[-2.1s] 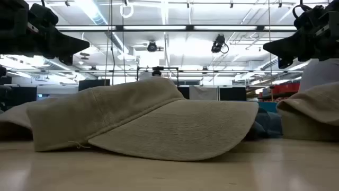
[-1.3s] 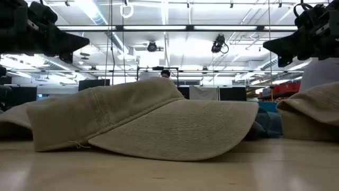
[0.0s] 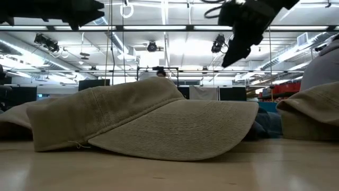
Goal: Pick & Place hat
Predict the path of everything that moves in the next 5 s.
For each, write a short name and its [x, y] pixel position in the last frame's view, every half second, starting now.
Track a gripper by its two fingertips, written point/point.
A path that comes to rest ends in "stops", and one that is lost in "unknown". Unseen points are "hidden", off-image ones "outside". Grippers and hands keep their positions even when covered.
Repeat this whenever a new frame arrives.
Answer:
dark blue-grey hat: [254, 123] [254, 123] [253, 99] [253, 52] [232, 76] [229, 99] hidden hidden hidden hidden hidden
tan cloth cap: [326, 112] [326, 112] [337, 115] stops
blue plastic bin: [230, 115] [230, 115] [230, 115] [230, 115] [230, 115] [236, 115] stops
robot's left gripper: [105, 14]/[105, 7] [110, 22]/[110, 17] [110, 23]/[110, 17] [110, 23]/[110, 17] [111, 24]/[110, 18] [110, 30]/[110, 25] [110, 30]/[110, 25] [108, 20]/[108, 12] [80, 30]/[73, 17] outside outside
robot's right gripper: [225, 61]/[224, 66] [234, 109]/[239, 111] [244, 95]/[244, 96] [236, 32]/[235, 32] [220, 62]/[220, 62] [224, 95]/[223, 95] [223, 97]/[218, 93] [212, 74]/[209, 69] [202, 44]/[199, 49] [204, 39]/[201, 45] [204, 39]/[200, 44]

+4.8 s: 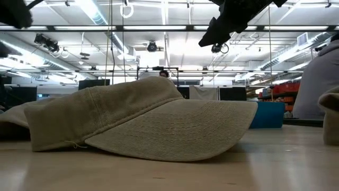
tan visor with loose thread: [141, 119] [141, 119] [147, 119] [158, 119] [162, 119] stops
dark navy hat: hidden hidden hidden [55, 44] [81, 48] [119, 54] [138, 72] [208, 30] [235, 76] [235, 84] [236, 92]
tan visor: [54, 119] [54, 119] [59, 120] [67, 121] [70, 121] stops
robot's left gripper: outside outside outside [58, 36]/[58, 36] [109, 33]/[109, 33] [119, 28]/[119, 28] [118, 34]/[117, 32] stops
robot's right gripper: [205, 39]/[201, 44] [199, 33]/[195, 37] [195, 28]/[191, 32] [151, 11]/[151, 16] [116, 24]/[121, 31] [126, 47]/[130, 48] [143, 63]/[143, 63] [207, 18]/[207, 18] [236, 62]/[236, 62] [239, 92]/[239, 92] [242, 97]/[243, 96]

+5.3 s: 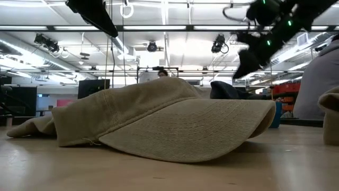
tan visor: [70, 121] [70, 121] [70, 121] [70, 121] [70, 121] [73, 121] [79, 121] [99, 61] [114, 62] [114, 92] hidden
robot's left gripper: [117, 35]/[116, 33] [117, 35]/[116, 33] [117, 35]/[116, 33] [116, 35]/[116, 33] [111, 56]/[109, 53] [106, 106]/[101, 114] [109, 110]/[109, 110] [107, 45]/[107, 45] [112, 54]/[113, 54] [116, 91]/[116, 91] [111, 96]/[111, 96]
robot's right gripper: [232, 80]/[236, 79] [219, 78]/[219, 78] [228, 119]/[228, 119] [228, 94]/[229, 94] [204, 66]/[208, 68] [202, 62]/[205, 65] stops

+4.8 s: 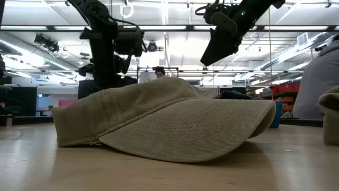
tan cloth cap: [338, 116] [338, 116] [338, 116] [338, 116] [338, 116] [338, 116] [332, 117] [323, 99] [283, 75] [202, 83] [183, 87]
robot's left gripper: [112, 98]/[112, 99] [106, 99]/[107, 99] [101, 100]/[104, 102] [111, 91]/[117, 95] [119, 86]/[125, 90] [121, 86]/[126, 90] [121, 86]/[126, 90] [122, 86]/[128, 90] [157, 77]/[162, 75] [181, 48]/[186, 44] [177, 63]/[181, 63]
robot's right gripper: [202, 62]/[205, 64] [201, 61]/[205, 64] [202, 60]/[205, 63] [192, 48]/[189, 57] [273, 20]/[265, 40] outside outside outside [260, 62]/[260, 62] [199, 78]/[199, 78] [188, 74]/[188, 74]

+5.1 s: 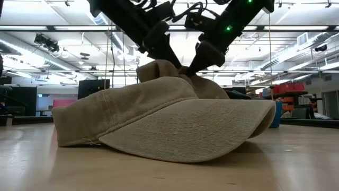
tan cloth cap: [183, 87] [180, 86] [173, 83] hidden hidden hidden hidden hidden hidden hidden hidden
robot's left gripper: [175, 66]/[179, 67] [168, 76]/[170, 78] [169, 76]/[169, 76] [149, 69]/[149, 70] [104, 61]/[105, 61] [102, 92]/[104, 92] [99, 100]/[106, 102] [115, 80]/[122, 82] [121, 86]/[127, 88] [117, 96]/[118, 97] [111, 87]/[111, 88]
robot's right gripper: [187, 73]/[187, 73] [182, 69]/[182, 69] [183, 70]/[183, 70] [190, 77]/[192, 75] [195, 82]/[198, 79] [198, 83]/[200, 80] stops

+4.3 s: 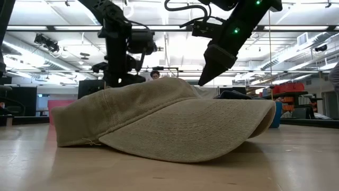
tan visor with loose thread: [162, 119] [162, 119] [162, 119] [162, 119] [162, 119] [162, 119] [162, 119] [162, 119] [158, 120] [157, 100] [167, 83]
tan cloth cap: hidden hidden hidden [109, 97] hidden hidden hidden hidden hidden [110, 105] [110, 105]
robot's left gripper: [118, 95]/[123, 97] [115, 95]/[115, 95] [108, 84]/[108, 84] [105, 99]/[105, 99] [107, 111]/[108, 111] [109, 90]/[112, 92] [116, 56]/[118, 57] [116, 45]/[119, 45] [117, 42]/[119, 41] [117, 40]/[119, 38] [131, 31]/[131, 29]
robot's right gripper: [200, 84]/[202, 81] [200, 84]/[202, 81] [200, 84]/[202, 81] [200, 84]/[202, 81] [200, 84]/[202, 81] [200, 85]/[202, 81] [191, 68]/[186, 70] [190, 35]/[172, 47] [180, 101]/[168, 102] [161, 87]/[161, 88] [164, 63]/[164, 64]

